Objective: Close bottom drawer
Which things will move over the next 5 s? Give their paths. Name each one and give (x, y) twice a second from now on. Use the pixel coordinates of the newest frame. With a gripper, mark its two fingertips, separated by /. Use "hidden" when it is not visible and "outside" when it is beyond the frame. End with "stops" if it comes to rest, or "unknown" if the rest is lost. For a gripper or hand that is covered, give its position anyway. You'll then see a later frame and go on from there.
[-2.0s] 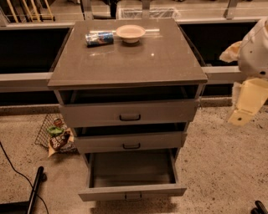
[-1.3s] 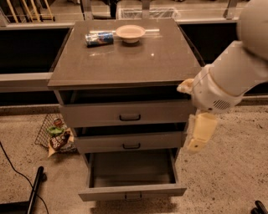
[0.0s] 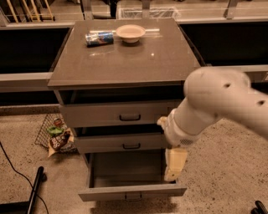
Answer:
robot gripper with cream fingers: (158, 122)/(168, 180) (159, 135)/(168, 190) (159, 148)/(167, 200) (159, 158)/(166, 207) (157, 163)/(164, 207) (154, 170)/(164, 210) (153, 173)/(164, 211) (152, 178)/(162, 210) (151, 191)/(157, 206) (156, 199)/(157, 203) (158, 199)/(160, 201)

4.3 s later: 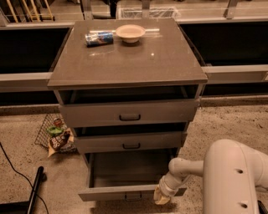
grey drawer with black handle: (132, 176) (132, 175) (132, 174) (132, 173) (132, 173) (132, 169) (131, 168) (131, 167) (131, 166) (131, 164) (131, 162)
robot gripper with cream fingers: (155, 199)/(157, 203) (157, 199)/(159, 202) (157, 197)/(160, 203) (157, 195)/(161, 206) (156, 193)/(161, 208) (156, 181)/(167, 212) (156, 179)/(167, 212) (157, 180)/(163, 200) (158, 183)/(161, 191) (159, 182)/(161, 189) (158, 173)/(165, 195)

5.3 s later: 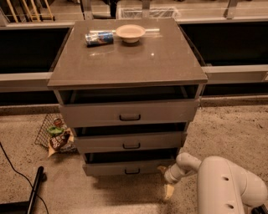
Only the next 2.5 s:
robot gripper with cream fingers: (158, 168)/(167, 199) (159, 166)/(167, 196) (160, 164)/(167, 194) (161, 160)/(167, 190) (160, 160)/(168, 191) (159, 160)/(169, 193)

